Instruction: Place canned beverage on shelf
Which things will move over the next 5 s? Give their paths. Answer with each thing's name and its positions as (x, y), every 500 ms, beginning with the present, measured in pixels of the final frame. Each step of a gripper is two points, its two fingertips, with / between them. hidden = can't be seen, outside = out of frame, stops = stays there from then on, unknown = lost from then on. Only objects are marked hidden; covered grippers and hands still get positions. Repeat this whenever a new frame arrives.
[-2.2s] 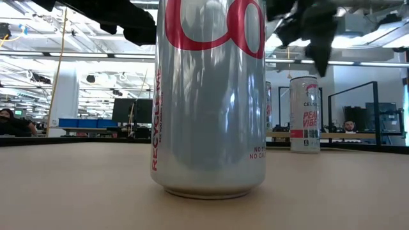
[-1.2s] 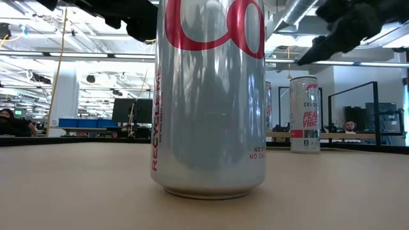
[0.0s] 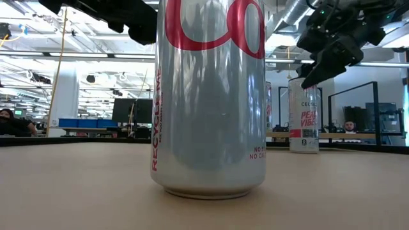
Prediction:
white Celsius can: (304, 115) (290, 106) (271, 100) (268, 103) stops
robot's left gripper: (177, 37)/(163, 20) (177, 37)/(162, 20) (178, 39)/(164, 22) (177, 39)/(163, 24) (177, 40)/(163, 24) (177, 40)/(164, 23) (177, 40)/(164, 23) (176, 41)/(164, 22) (171, 47)/(155, 26) stops
robot's right gripper: (301, 87)/(290, 93) (287, 78)/(283, 83) (264, 77)/(263, 80) (266, 82)/(266, 85) (266, 81)/(265, 85) (267, 82)/(266, 86) (276, 63)/(275, 68) (292, 11)/(269, 34) (244, 31)/(236, 52) (206, 73)/(210, 84) (202, 92)/(208, 101)

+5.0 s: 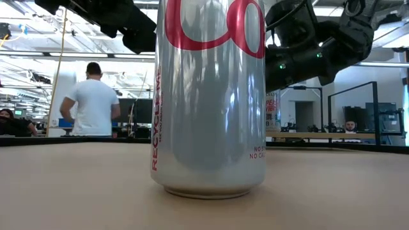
red Coca-Cola can: hidden hidden (304, 80) (308, 97) (305, 110) (305, 109) (305, 109) (305, 109) (300, 110) stops
robot's right gripper: (202, 92)/(208, 101) (221, 67)/(223, 78) (295, 58)/(292, 66) (298, 86)/(307, 89) (293, 94)/(302, 96) (292, 84)/(301, 87) (305, 72)/(308, 79) (313, 97)/(314, 97) (312, 110)/(312, 110) (305, 113)/(305, 113) (301, 108)/(301, 108)

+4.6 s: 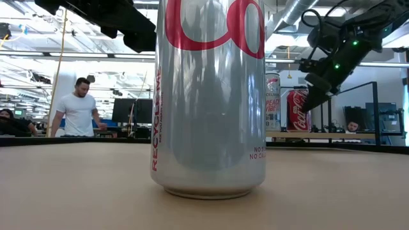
robot's left gripper: (171, 47)/(154, 28) (171, 47)/(154, 28) (171, 47)/(155, 28) (171, 46)/(155, 27) (171, 46)/(155, 28) (171, 46)/(155, 28) (171, 46)/(154, 29) (171, 47)/(154, 29) (164, 37)/(144, 1) outside outside
robot's right gripper: (302, 111)/(302, 111) (301, 108)/(301, 108) (301, 108)/(301, 108) (304, 108)/(304, 108) (305, 107)/(305, 107) (300, 108)/(300, 108) (306, 116)/(306, 116) (305, 114)/(305, 114) (300, 103)/(301, 103) (294, 97)/(294, 97) (300, 98)/(300, 98)

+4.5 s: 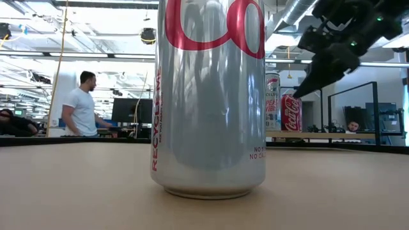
robot's left gripper: outside outside outside outside outside outside outside (151, 68)/(156, 55) (205, 84)/(210, 73) (215, 99)/(220, 92) (219, 99)/(226, 90)
robot's right gripper: (294, 97)/(294, 97) (300, 98)/(300, 98) (289, 89)/(289, 89) (291, 88)/(290, 88) (291, 88)/(290, 88) (291, 88)/(290, 88) (299, 95)/(299, 95) (340, 99)/(339, 99) (356, 92)/(354, 92) (356, 96)/(355, 96) (356, 96)/(355, 96)

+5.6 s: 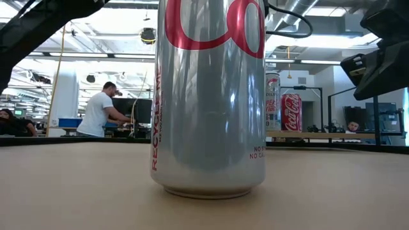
robot's left gripper: (218, 98)/(224, 85) (234, 77)/(242, 69) (201, 46)/(206, 44) (164, 57)/(170, 54) (153, 59)/(156, 55) (158, 63)/(159, 61) (159, 66)/(157, 67) stops
robot's right gripper: (357, 96)/(356, 96) (354, 95)/(353, 95) (328, 75)/(326, 76) (285, 45)/(284, 45) (237, 50)/(236, 55) (218, 42)/(216, 53) (211, 66)/(215, 75) (208, 87)/(212, 93) (208, 90)/(213, 95) (209, 89)/(212, 93) (236, 65)/(235, 72)

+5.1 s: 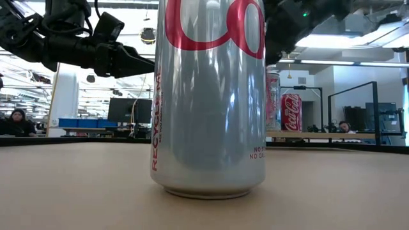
red Coca-Cola can: (254, 91) (294, 83) (303, 90) (302, 98) (301, 106) (301, 109) stops
robot's right gripper: (246, 59)/(244, 68) (293, 54)/(290, 61) (295, 68)/(294, 73) (295, 77)/(294, 82) (292, 84)/(291, 89) (293, 87)/(292, 91) (293, 87)/(292, 91) (294, 87)/(293, 92) (292, 89)/(292, 94) (292, 90)/(293, 95) (294, 93)/(296, 98)

